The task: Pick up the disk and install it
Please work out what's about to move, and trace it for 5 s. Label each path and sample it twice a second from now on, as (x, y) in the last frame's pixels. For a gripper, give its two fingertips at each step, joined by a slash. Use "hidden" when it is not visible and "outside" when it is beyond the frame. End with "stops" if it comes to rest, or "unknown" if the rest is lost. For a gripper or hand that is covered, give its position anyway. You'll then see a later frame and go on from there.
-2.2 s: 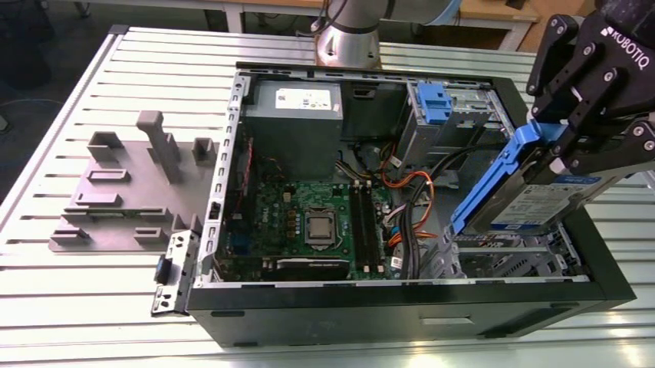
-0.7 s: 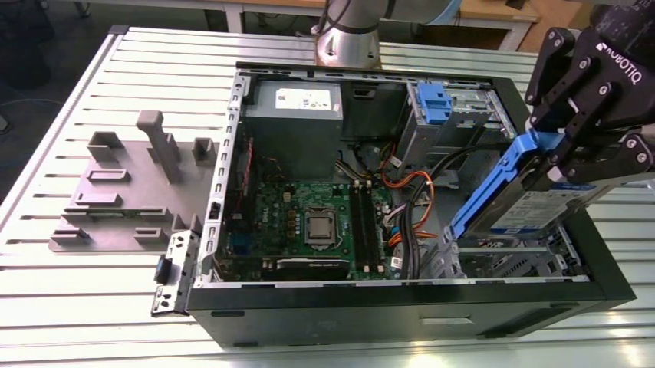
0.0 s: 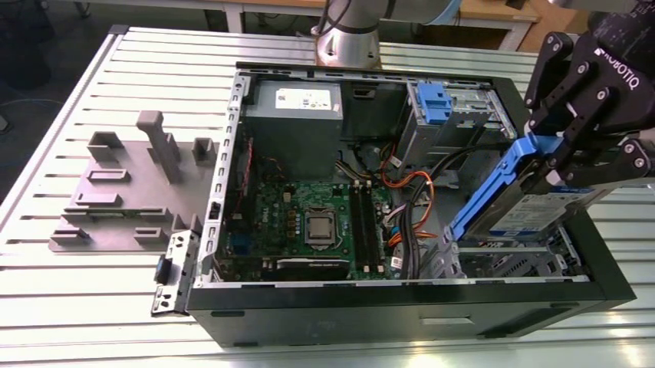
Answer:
hard disk in blue caddy: (534, 196) (534, 198) (533, 199) (532, 200) (530, 202) (529, 204) (527, 206) (526, 208) (525, 210) stops
gripper: (522, 162)/(533, 187) (522, 165)/(533, 190) (521, 166)/(532, 191) (520, 168)/(531, 193) (518, 170)/(529, 195) (516, 172)/(527, 197) (515, 174)/(525, 199) (513, 177)/(523, 202) (510, 180)/(521, 204) (508, 183)/(518, 207) (507, 185)/(516, 209)

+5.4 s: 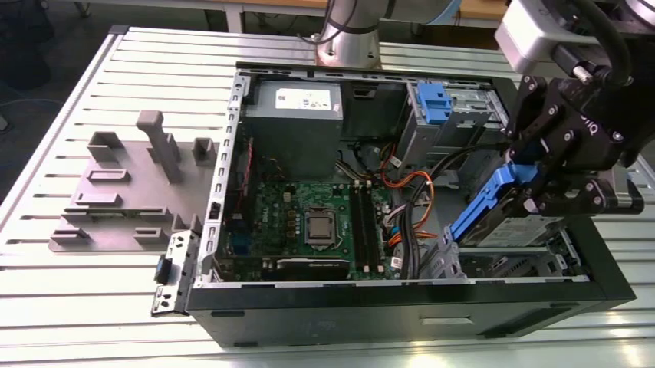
hard disk in blue caddy: (521, 215) (519, 216) (518, 218) (516, 220) (515, 222) (513, 224) (511, 226) (509, 228) (503, 233) (491, 244) (479, 255)
gripper: (505, 187)/(514, 211) (503, 190)/(512, 214) (501, 192)/(510, 216) (499, 195)/(508, 219) (498, 197)/(507, 221) (496, 199)/(505, 223) (494, 202)/(503, 226) (492, 205)/(501, 228) stops

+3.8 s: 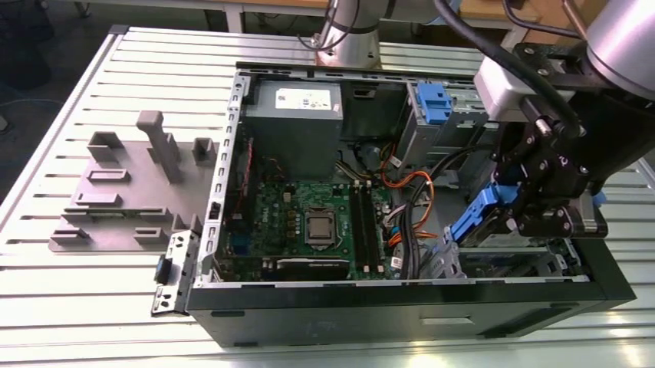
hard disk in blue caddy: (508, 229) (496, 240) (484, 250) (479, 256) stops
gripper: (491, 206)/(499, 229) (491, 207)/(499, 230) (491, 207)/(499, 230) (489, 201)/(502, 236) (489, 203)/(500, 234) (490, 213)/(495, 229) (488, 225)/(489, 225) (487, 226)/(487, 227) (487, 226)/(487, 227) (490, 226)/(490, 227) (495, 226)/(496, 227)

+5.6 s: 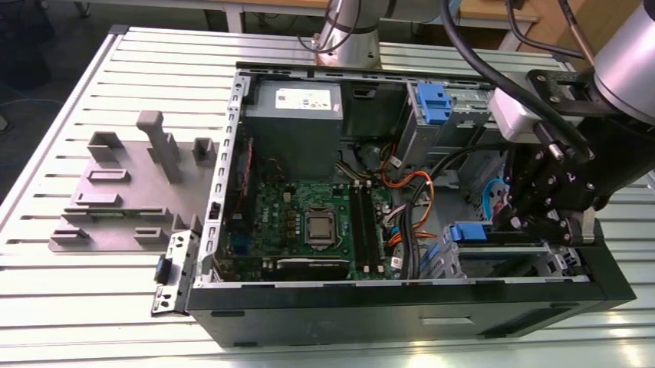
gripper: (504, 226)/(504, 227) (509, 226)/(509, 227) (512, 226)/(512, 227) (515, 226)/(515, 227) (515, 226)/(515, 227) (519, 226)/(519, 227) (529, 226)/(529, 227) (536, 226)/(536, 227) (539, 225)/(539, 225) (542, 222)/(542, 222) (543, 219)/(544, 219)

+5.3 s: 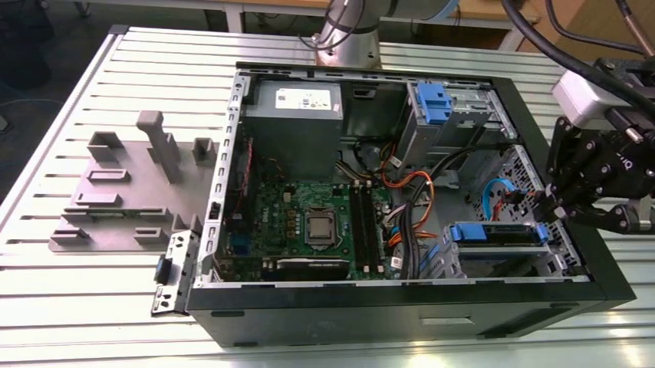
gripper: (544, 216)/(544, 217) (543, 211)/(544, 212) (541, 206)/(541, 206) (538, 200)/(539, 200) (537, 195)/(538, 196) (536, 192)/(536, 192) (536, 190)/(536, 190) (538, 191)/(538, 191) (537, 189)/(541, 196) (535, 186)/(543, 200) (536, 188)/(545, 203)

